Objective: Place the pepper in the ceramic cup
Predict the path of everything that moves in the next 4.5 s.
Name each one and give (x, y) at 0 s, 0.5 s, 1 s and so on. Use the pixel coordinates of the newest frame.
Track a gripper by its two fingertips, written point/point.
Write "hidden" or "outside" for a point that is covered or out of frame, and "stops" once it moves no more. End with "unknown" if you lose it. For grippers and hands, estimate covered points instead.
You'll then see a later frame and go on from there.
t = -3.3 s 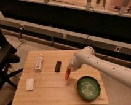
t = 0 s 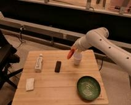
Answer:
red pepper: (71, 54) (71, 54) (72, 55) (72, 55) (73, 56) (74, 55) (75, 53) (77, 53) (78, 53) (79, 53)
robot's right gripper: (75, 51)/(73, 49) (75, 53)/(73, 51) (76, 53)/(74, 51) (77, 53)/(75, 51) (77, 54)/(75, 52) (78, 52)/(76, 50) (80, 51)/(79, 49) (82, 51)/(80, 49) (84, 54)/(80, 47) (85, 56)/(79, 46)

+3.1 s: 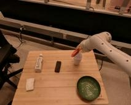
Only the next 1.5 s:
red pepper: (76, 52) (77, 53) (78, 53) (79, 53)
robot's right gripper: (80, 51)/(79, 49) (82, 51)/(80, 49) (85, 55)/(80, 46) (84, 56)/(79, 47)

